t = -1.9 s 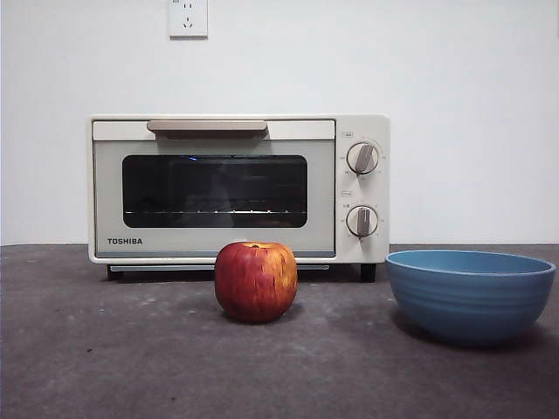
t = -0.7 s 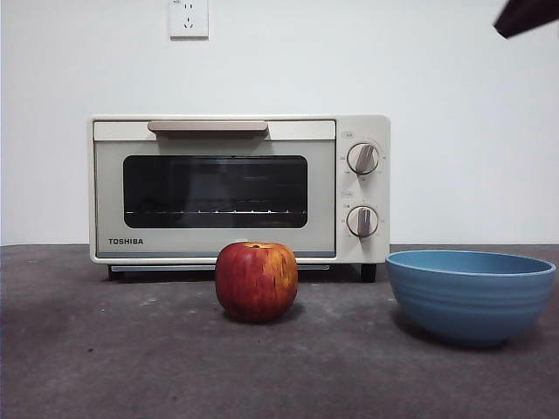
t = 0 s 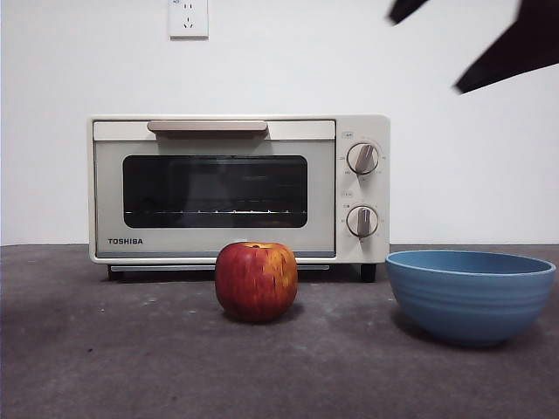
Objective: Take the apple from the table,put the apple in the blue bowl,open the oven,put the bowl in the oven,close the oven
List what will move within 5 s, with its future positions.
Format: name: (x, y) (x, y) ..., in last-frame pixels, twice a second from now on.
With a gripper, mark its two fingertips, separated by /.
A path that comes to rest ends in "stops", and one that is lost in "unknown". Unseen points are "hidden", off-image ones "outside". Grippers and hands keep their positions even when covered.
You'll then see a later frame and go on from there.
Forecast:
red apple: (256, 282) (256, 282) (256, 280) (265, 230) (345, 155) (448, 197) (464, 272) (462, 284) stops
cream toaster oven door: (215, 189) (215, 189) (215, 189) (215, 189) (215, 189) (215, 189) (215, 189) (215, 189) (215, 189) (215, 189) (208, 197)
left gripper: outside outside outside outside outside outside outside (87, 69)/(92, 62) (169, 92)/(174, 87) (193, 114)/(198, 110) (216, 150)/(221, 146)
right gripper: (391, 20)/(458, 90) (235, 142)/(314, 169) (213, 259)/(295, 259) (224, 233)/(303, 228) (303, 179)/(383, 163) (400, 207)/(482, 186) (414, 209)/(488, 201) (487, 146)/(545, 149) (557, 154)/(557, 157) stops

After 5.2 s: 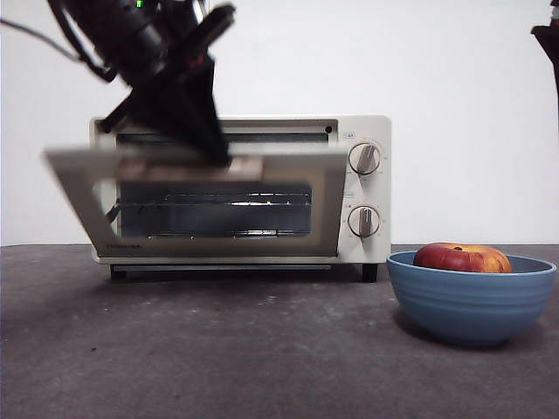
red apple: (462, 284) (462, 284) (462, 284) (464, 284) (359, 164) (288, 134) (263, 166) (250, 173) (235, 179) (236, 182) (238, 184)
blue bowl: (470, 296) (470, 296) (470, 296) (473, 296) (360, 182) (284, 151) (260, 180) (251, 186) (241, 193) (236, 193) (235, 193)
cream toaster oven door: (204, 203) (192, 272) stops
left gripper: (224, 167)/(230, 162) (205, 184)/(212, 180) (114, 16)/(120, 11) (3, 106)/(14, 98) (4, 143)/(15, 134) (5, 163)/(17, 155) (5, 163)/(17, 155) (6, 163)/(17, 154) (7, 162)/(18, 154) (7, 162)/(18, 154) (13, 156)/(23, 147)
right gripper: (557, 157)/(557, 161) (545, 183)/(557, 189) (512, 270)/(557, 276) (528, 295)/(551, 297) (413, 183)/(425, 186) (332, 153)/(338, 158) (303, 182)/(307, 189) (285, 185)/(295, 196) (270, 180)/(293, 199) (269, 173)/(296, 189) (276, 123)/(305, 136)

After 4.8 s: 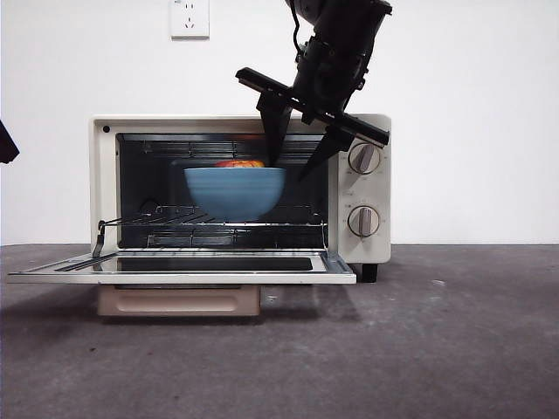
red apple: (238, 184) (238, 184) (238, 184) (241, 182) (248, 174) hidden hidden hidden hidden hidden hidden
blue bowl: (235, 193) (235, 193) (235, 193) (237, 190) (244, 181) (244, 185) stops
cream toaster oven door: (192, 273) (192, 273) (192, 273) (193, 264) (203, 227) (213, 199) (218, 189) stops
left gripper: (7, 162)/(18, 154) (20, 151)/(29, 142) (10, 246)/(18, 239) (43, 289)/(49, 282) (76, 245)/(80, 238) (102, 189)/(105, 182) (95, 132)/(99, 126) (67, 76)/(73, 69) (44, 44)/(51, 36) (43, 45)/(49, 37) (45, 39)/(52, 31)
right gripper: (271, 167)/(299, 181) (282, 71)/(313, 83) outside outside (484, 3)/(513, 7) (508, 16)/(541, 32) (474, 22)/(510, 42) (438, 22)/(464, 37) (416, 19)/(423, 26) (434, 28)/(441, 34) (436, 29)/(443, 35)

